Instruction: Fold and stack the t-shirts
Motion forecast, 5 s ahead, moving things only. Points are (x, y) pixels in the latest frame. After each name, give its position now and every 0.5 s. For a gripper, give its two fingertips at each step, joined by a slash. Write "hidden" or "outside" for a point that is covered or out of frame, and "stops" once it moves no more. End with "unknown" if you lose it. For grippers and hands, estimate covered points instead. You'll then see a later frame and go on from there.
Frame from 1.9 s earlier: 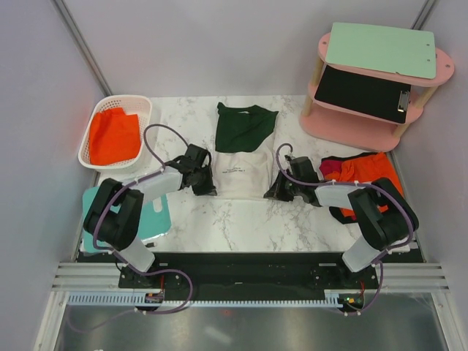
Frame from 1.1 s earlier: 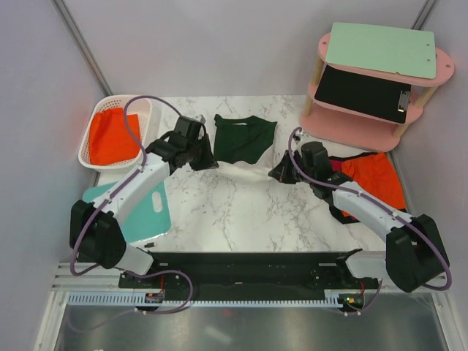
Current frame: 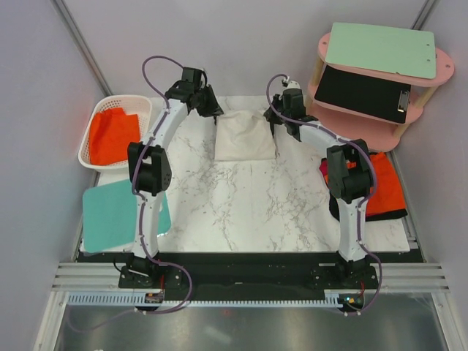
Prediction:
stack of orange, pink and black t-shirts: (363, 187) (363, 187) (363, 187) (363, 187) (363, 187) (337, 181) (316, 176) stops
robot's left gripper: (219, 114)/(223, 113) (206, 134)/(224, 126) (233, 165)/(253, 162) (243, 177)/(262, 175) (242, 178)/(261, 176) (234, 180)/(253, 177) (230, 179)/(250, 176) (253, 176)/(253, 176) (304, 170)/(304, 170) (296, 172)/(296, 172) (288, 172)/(288, 172)
robot's right gripper: (265, 114)/(267, 114) (270, 116)/(290, 120) (293, 146)/(317, 150) (319, 177)/(344, 180) (330, 193)/(349, 192) (315, 190)/(315, 190) (275, 183)/(298, 178) (313, 153)/(313, 153) (314, 164)/(314, 164) (314, 155)/(314, 155) (316, 158)/(316, 158)

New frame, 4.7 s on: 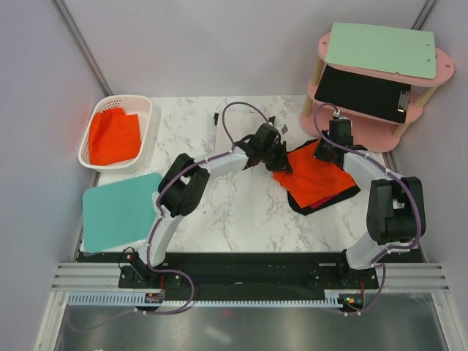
white and green t-shirt: (246, 136) (246, 136) (246, 136) (246, 136) (246, 136) (241, 137) (232, 151) (240, 175) (273, 171) (294, 167) (308, 167)
robot's left gripper: (291, 171)/(291, 171) (288, 172)/(288, 172) (262, 176)/(262, 176) (234, 173)/(234, 173) (228, 177)/(228, 177) (224, 180)/(224, 180) (200, 168)/(207, 166) (187, 156)/(205, 151) (188, 165)/(206, 160) (189, 168)/(206, 164) (190, 171)/(207, 167)
robot's right gripper: (315, 154)/(315, 154) (316, 158)/(316, 158) (310, 146)/(311, 146) (272, 121)/(286, 126) (260, 137)/(274, 143) (249, 140)/(265, 143) (244, 154)/(244, 154) (259, 180)/(259, 180) (292, 162)/(292, 162) (312, 161)/(312, 161) (333, 163)/(333, 163)

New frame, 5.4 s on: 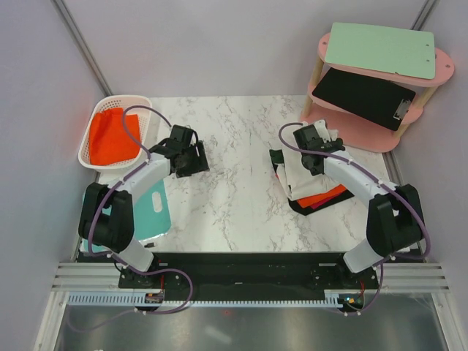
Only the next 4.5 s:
white and green t-shirt: (311, 167) (313, 167) (313, 167) (313, 166) (314, 166) (324, 165) (357, 180) (369, 183) stops
stack of orange, pink and black t-shirts: (315, 177) (315, 177) (315, 177) (315, 177) (315, 177) (321, 177) (352, 186) (363, 192) stops
robot's left gripper: (192, 173)/(208, 169) (194, 175)/(210, 170) (205, 176)/(222, 173) (206, 177)/(223, 174) (204, 177)/(221, 174) (203, 179)/(220, 176) (203, 180)/(220, 177) (202, 181)/(221, 177) (199, 177)/(220, 173) (196, 176)/(218, 173)
robot's right gripper: (336, 164)/(336, 164) (336, 158)/(361, 157) (293, 153)/(318, 151) (265, 146)/(265, 146) (267, 169)/(267, 169) (287, 167)/(287, 167) (321, 170)/(321, 170) (335, 172)/(335, 172) (289, 150)/(313, 147) (255, 170)/(276, 163)

